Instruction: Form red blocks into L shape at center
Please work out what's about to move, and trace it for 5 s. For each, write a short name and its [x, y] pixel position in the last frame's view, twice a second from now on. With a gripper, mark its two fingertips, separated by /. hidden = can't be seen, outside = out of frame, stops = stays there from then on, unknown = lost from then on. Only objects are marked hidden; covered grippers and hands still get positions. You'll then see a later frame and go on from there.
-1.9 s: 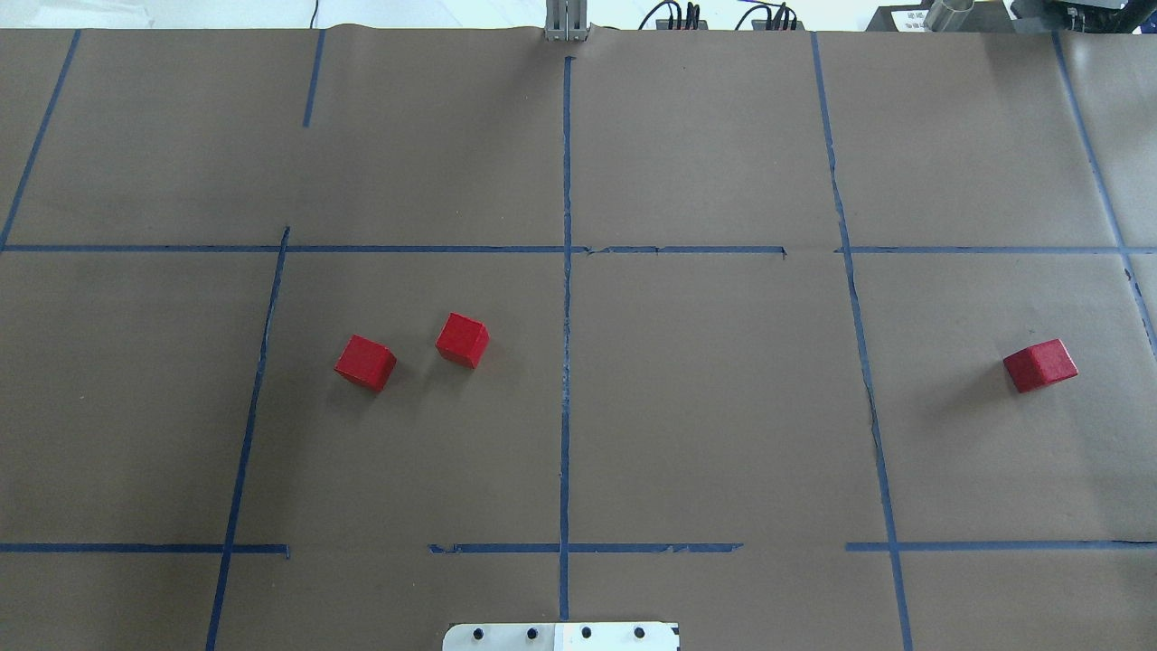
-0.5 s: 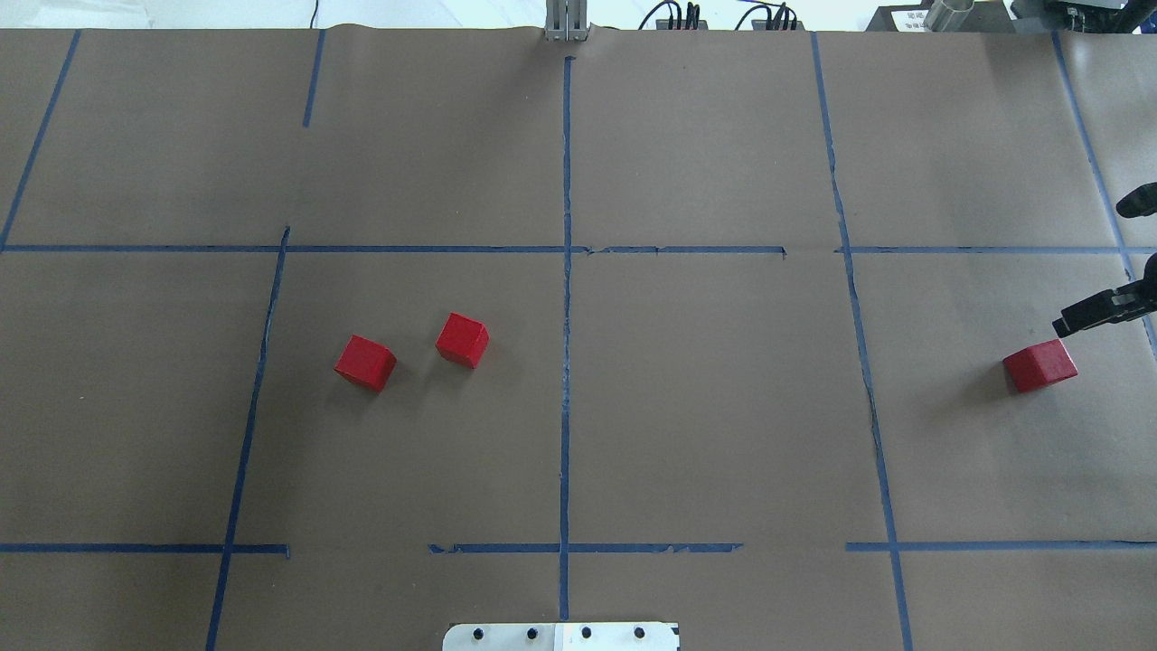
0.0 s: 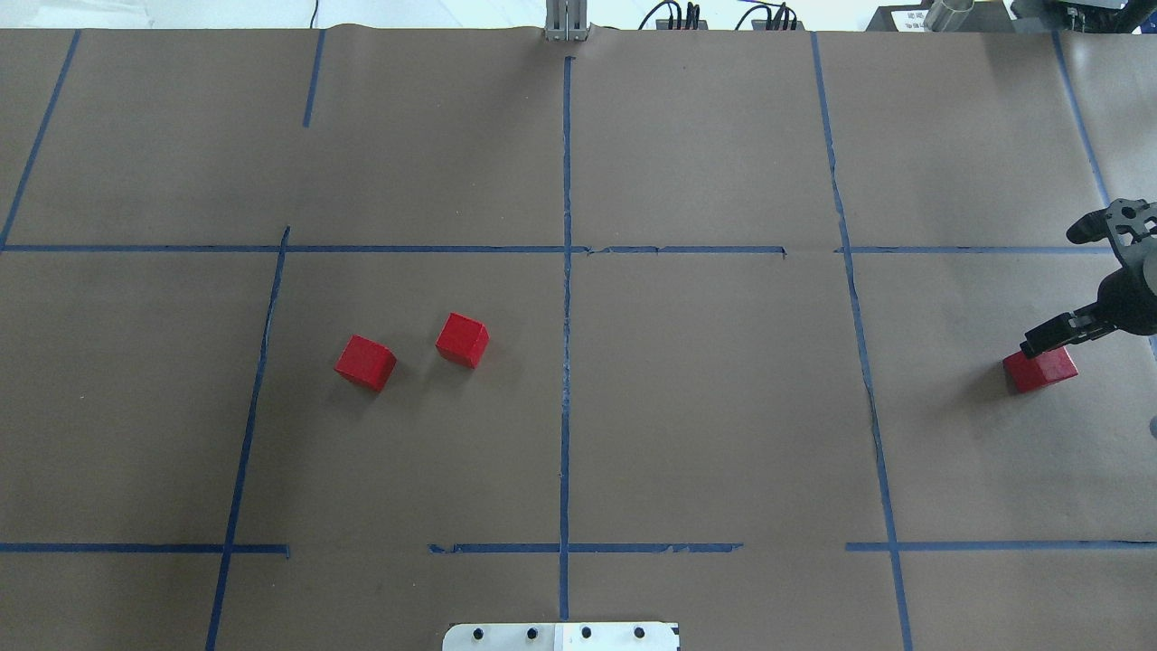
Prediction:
red block: [1039, 365] [1039, 365] [1038, 364] [926, 329] [796, 308] [649, 333] [575, 362] [560, 373] stops
robot's right gripper: [1024, 353]/[1082, 336] [1014, 380]/[1072, 361] [1011, 384]/[1058, 368] [941, 340]/[975, 330] [766, 317]/[804, 315] [613, 342]/[653, 345] [554, 374]/[593, 378] [537, 385]/[577, 387] stops

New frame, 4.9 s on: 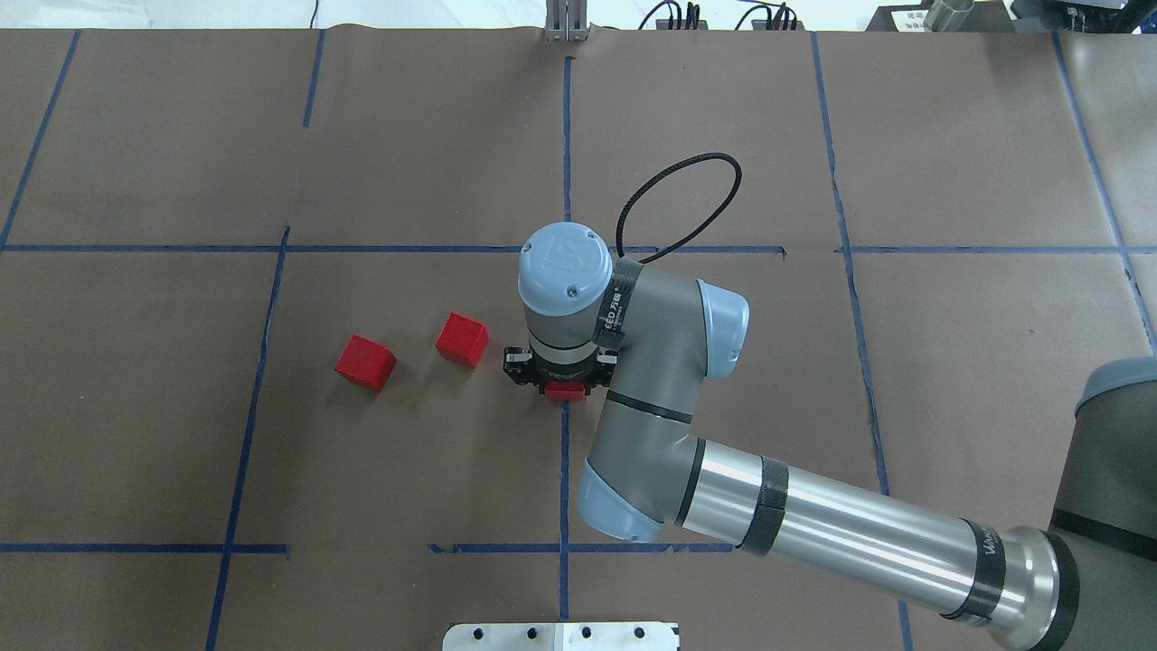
robot's left gripper: outside outside outside outside outside outside outside/[48, 225] [225, 237]/[284, 267] [353, 287]/[421, 303] [388, 302]/[453, 314] [426, 330]/[490, 340]
robot's right gripper: [543, 390]/[583, 391] [524, 376]/[593, 378] [549, 312]/[622, 316] [684, 230]/[756, 227] [923, 194]/[992, 175] outside outside stops

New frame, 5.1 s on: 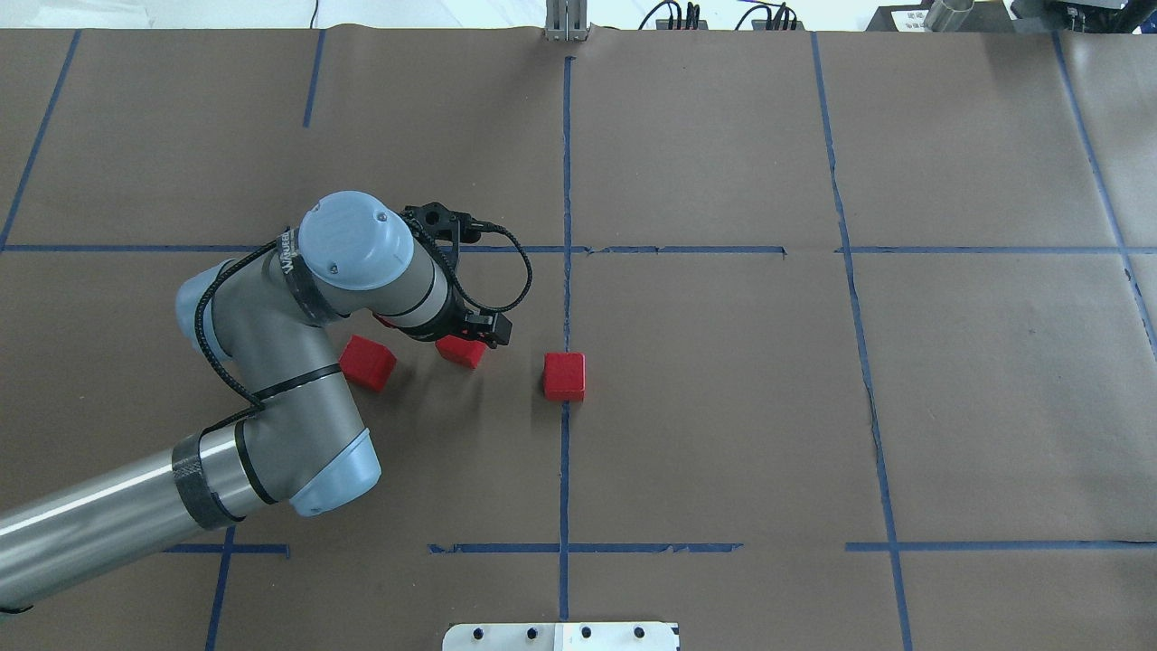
red block: [463, 340] [463, 340] [473, 340] [496, 325] [536, 320] [558, 326] [562, 332] stops
robot's left gripper: [429, 332]/[493, 342] [440, 339]/[502, 348] [457, 341]/[496, 347] [481, 328]/[519, 331] [529, 315]/[568, 314] [543, 334]/[581, 334] [546, 340]/[583, 339] stops

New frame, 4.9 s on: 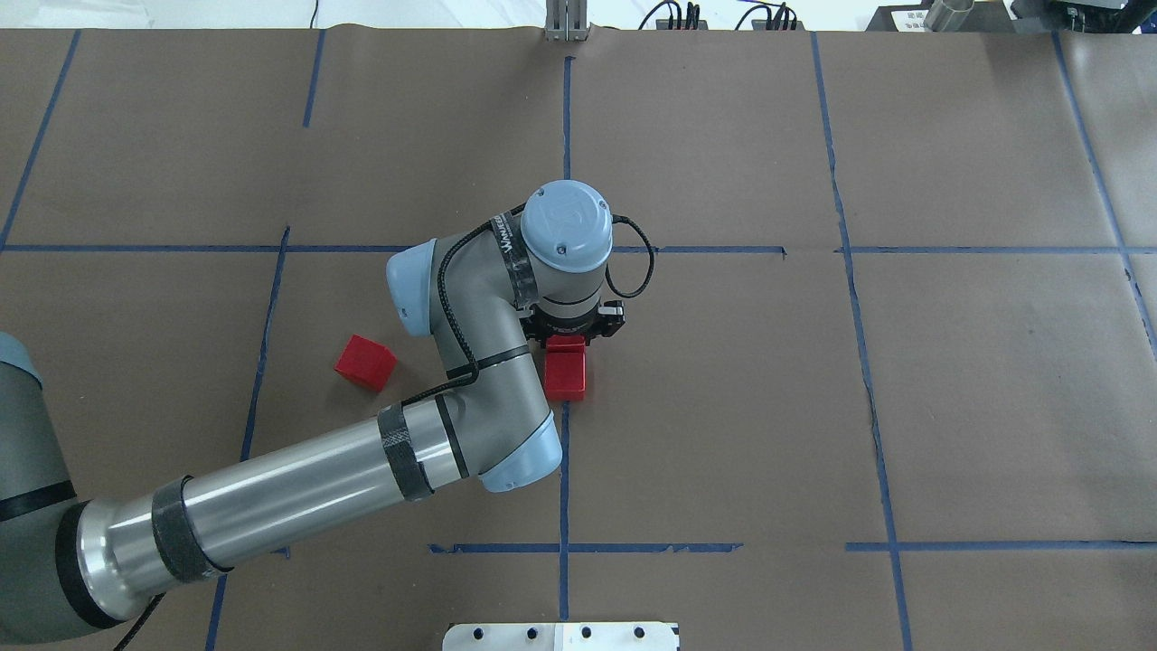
robot's left gripper: [548, 343]/[585, 341] [550, 346]/[587, 344] [548, 348]/[586, 346] [547, 348]/[585, 346] [546, 346]/[587, 344] [529, 309]/[597, 306] [424, 292]/[496, 294] [337, 321]/[409, 328] [332, 330]/[400, 344] [340, 347]/[405, 364] [340, 351]/[405, 369]

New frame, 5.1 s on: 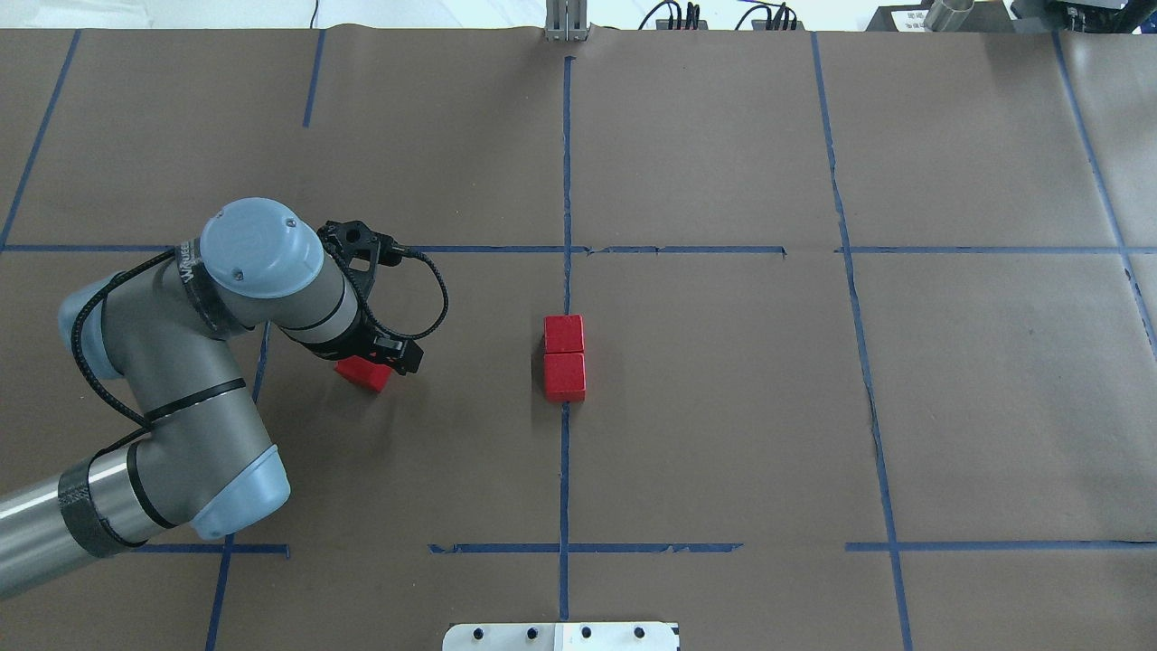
red block: [365, 363] [365, 363] [365, 363] [365, 363] [367, 358] [378, 334] [409, 303] [445, 281] [483, 296] [505, 325] [512, 336]
robot's left gripper: [340, 351]/[404, 369] [337, 351]/[400, 373] [339, 353]/[397, 373] [346, 357]/[394, 373] [349, 357]/[392, 372] [354, 330]/[394, 337] [376, 314]/[414, 291] [436, 302]/[444, 261] [487, 322]/[485, 283] [503, 350]/[501, 312] [511, 359]/[508, 322]

